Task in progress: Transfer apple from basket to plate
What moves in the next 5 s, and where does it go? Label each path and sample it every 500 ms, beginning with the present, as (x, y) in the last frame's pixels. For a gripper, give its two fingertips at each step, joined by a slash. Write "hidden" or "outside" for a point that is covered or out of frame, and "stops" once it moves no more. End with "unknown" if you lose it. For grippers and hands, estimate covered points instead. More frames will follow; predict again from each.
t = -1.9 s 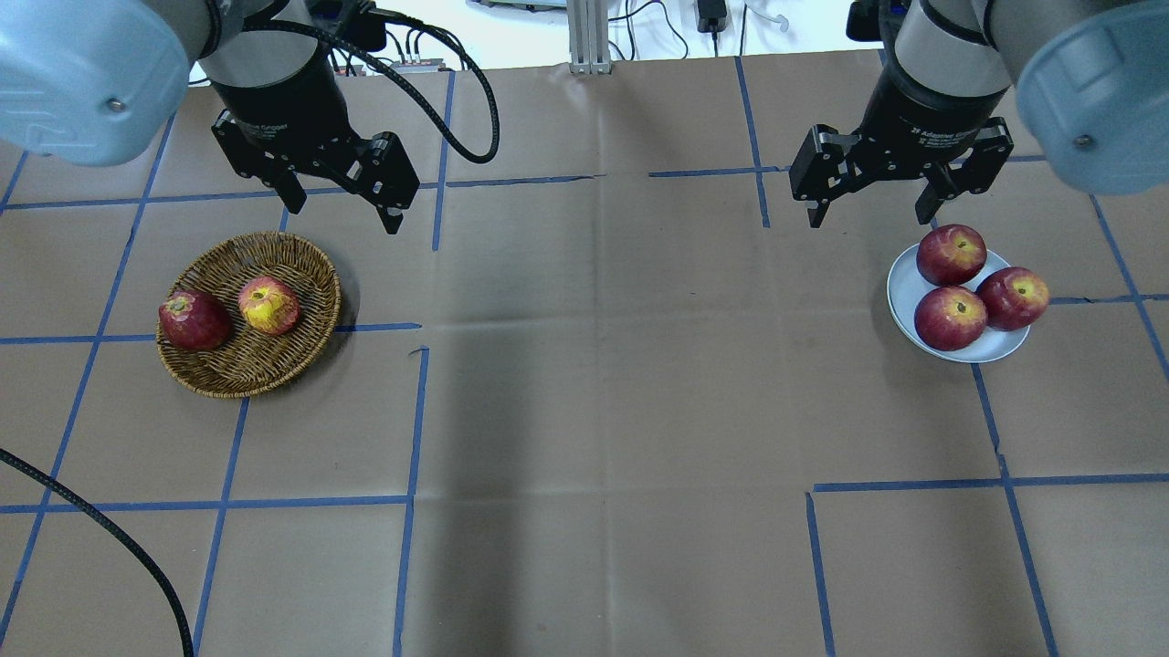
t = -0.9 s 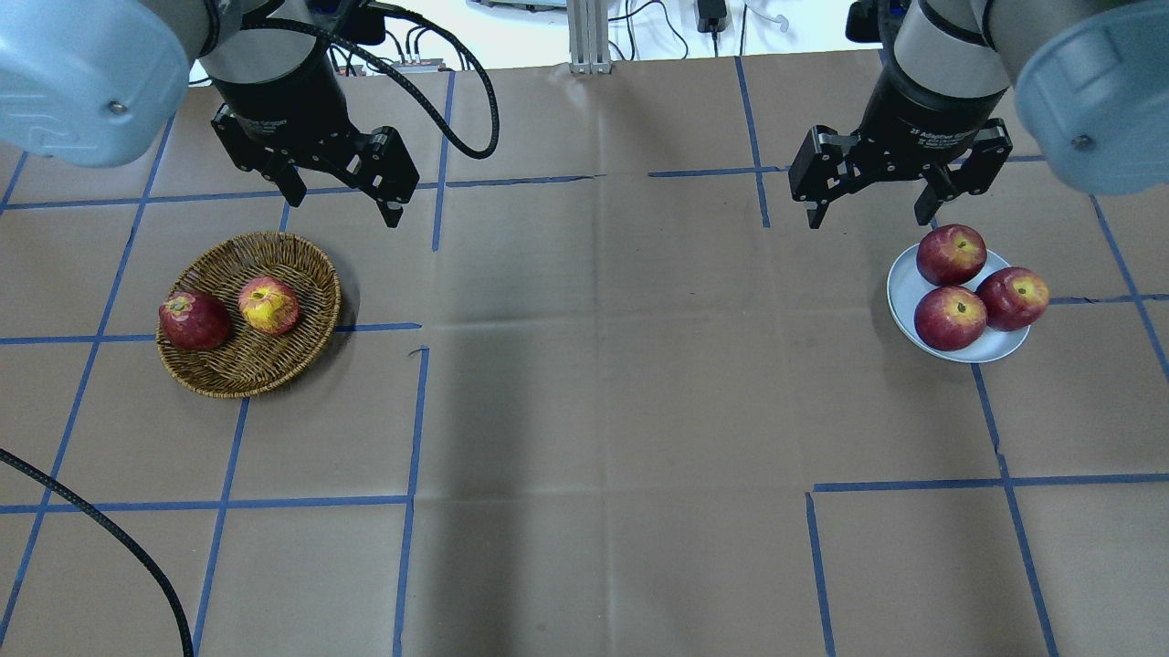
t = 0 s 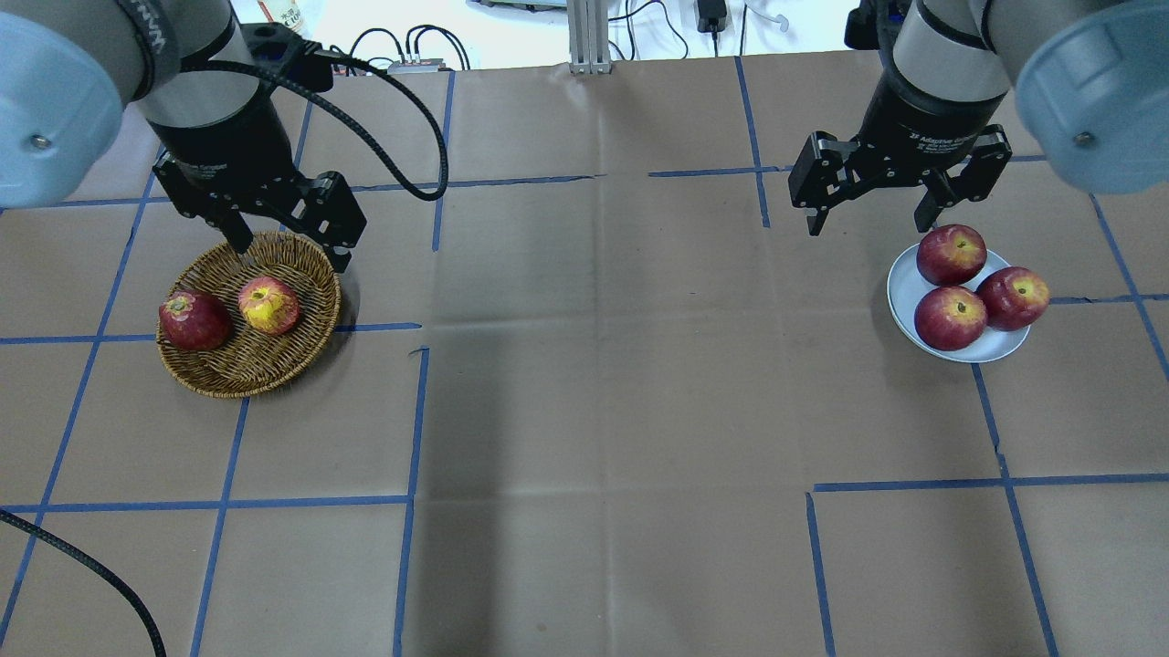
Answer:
red-yellow apple: (269, 305) (269, 305) (269, 305) (269, 305) (269, 305) (270, 302) (281, 280) (367, 270) (491, 268) (574, 270) (584, 281)
robot's left gripper: (245, 250)/(333, 267) (208, 275)/(275, 299) (219, 283)/(273, 308) (231, 276)/(280, 304) (245, 291)/(292, 317) (258, 303)/(293, 322) (275, 271)/(304, 286) (385, 236)/(421, 247) (510, 254)/(547, 263) (560, 273)/(595, 281) (568, 283)/(602, 292)

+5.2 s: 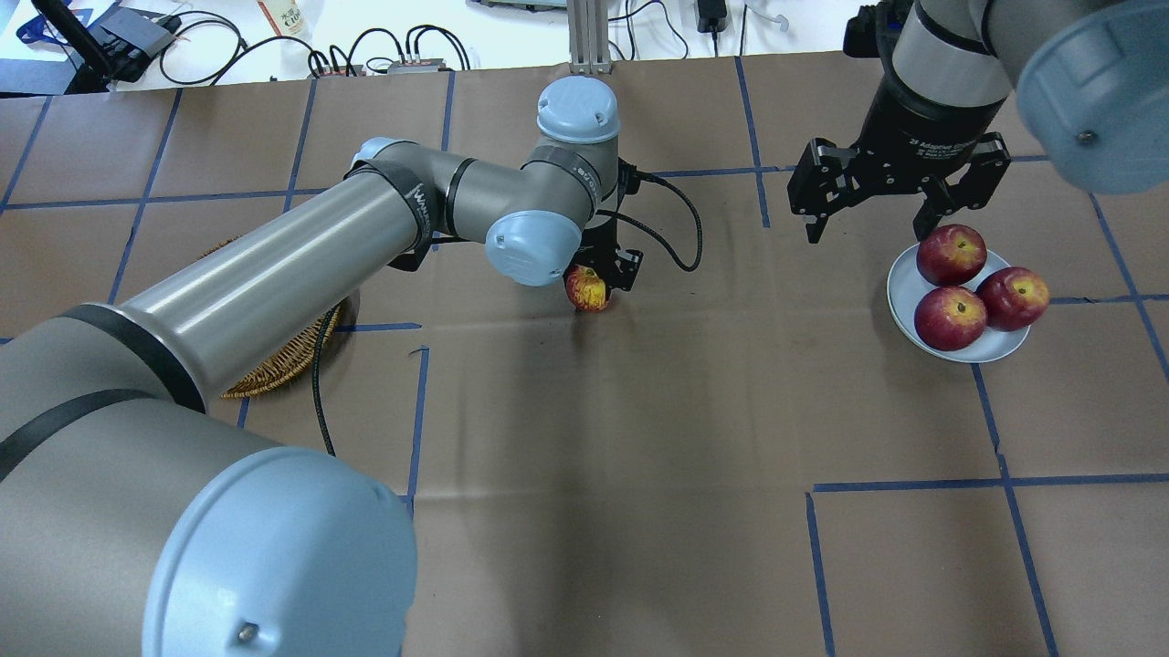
robot's left gripper: (570, 284)/(604, 293) (571, 287)/(605, 297) (564, 285)/(610, 297) (538, 250)/(601, 265) (392, 207)/(468, 221) (259, 230)/(351, 243) (246, 236)/(340, 250) (260, 225)/(351, 239) stops
robot's right gripper: (815, 234)/(914, 232) (815, 234)/(913, 232) (815, 234)/(913, 232) (815, 234)/(913, 232) (815, 233)/(914, 232) (805, 220)/(903, 217) (701, 217)/(791, 213) (593, 226)/(674, 224) (561, 247)/(635, 244) (558, 260)/(626, 257) (560, 277)/(623, 273)

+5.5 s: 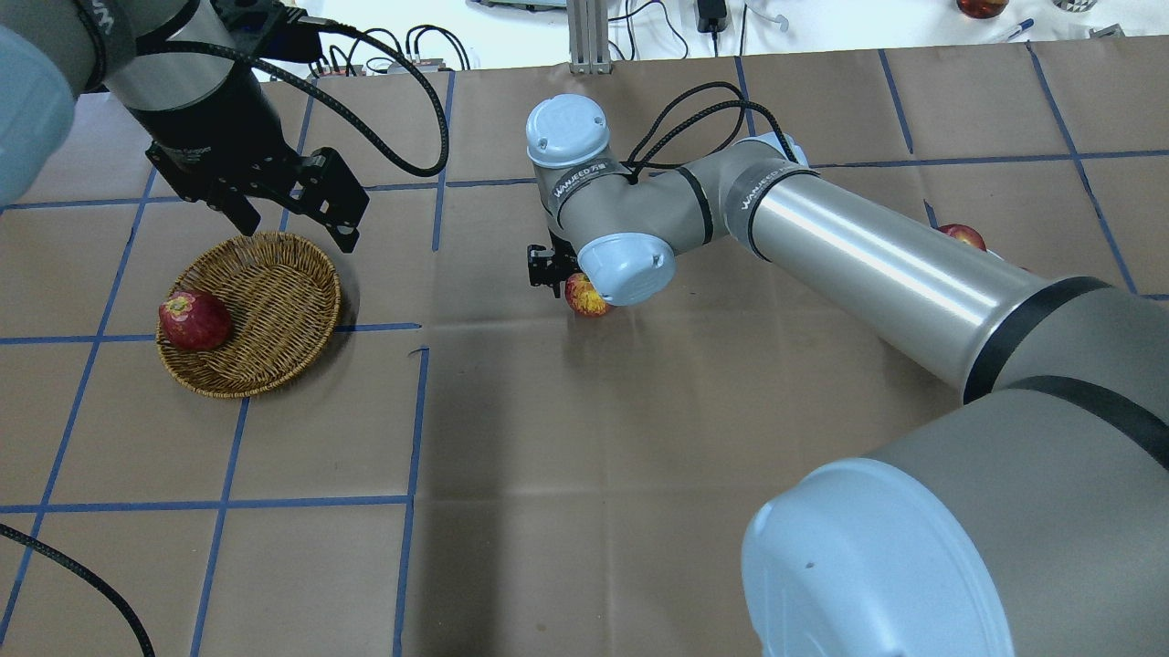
red-yellow apple: (590, 287) (596, 279) (601, 245) (732, 212) (878, 216) (976, 233) (1009, 251) (995, 261) stops
robot's right gripper: (563, 289)/(624, 283) (578, 279)/(616, 276) (584, 243)/(623, 240) (701, 202)/(746, 195) (883, 220)/(931, 214) (990, 232)/(1037, 226) (978, 252)/(1020, 247) (967, 262)/(1007, 257) (966, 260)/(1031, 251) (991, 222)/(1067, 212) (967, 186)/(1052, 175)

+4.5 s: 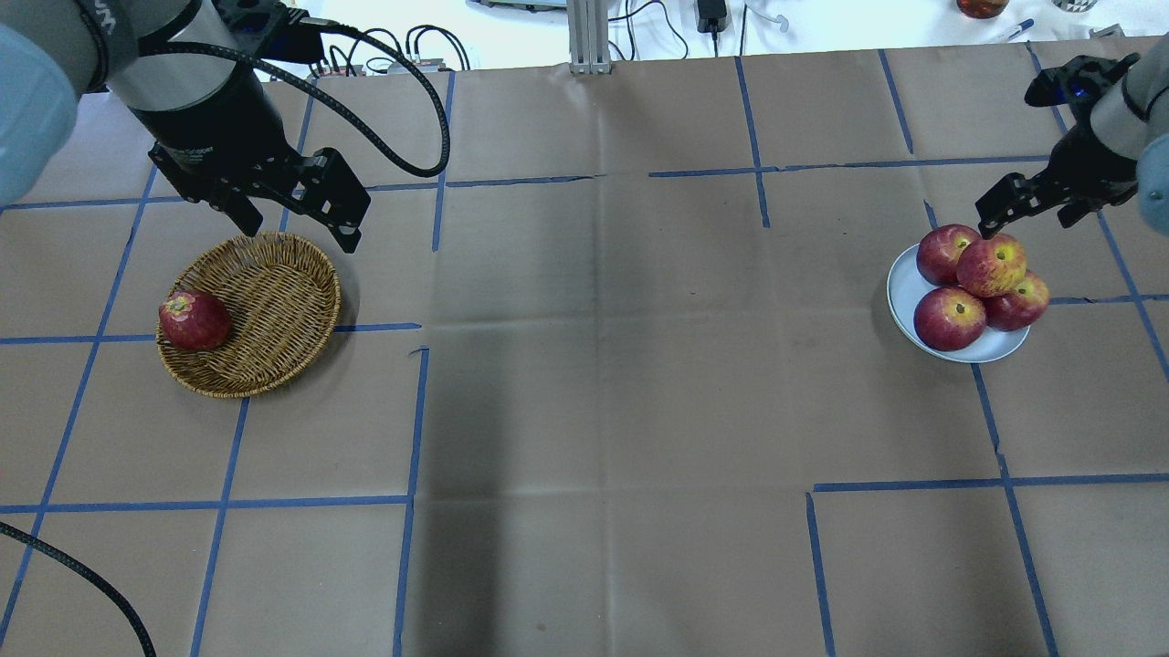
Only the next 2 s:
robot's right gripper: (989, 226)/(1064, 216) (972, 188)/(1055, 176) (861, 202)/(957, 192) (809, 239)/(907, 230) (807, 239)/(904, 229)

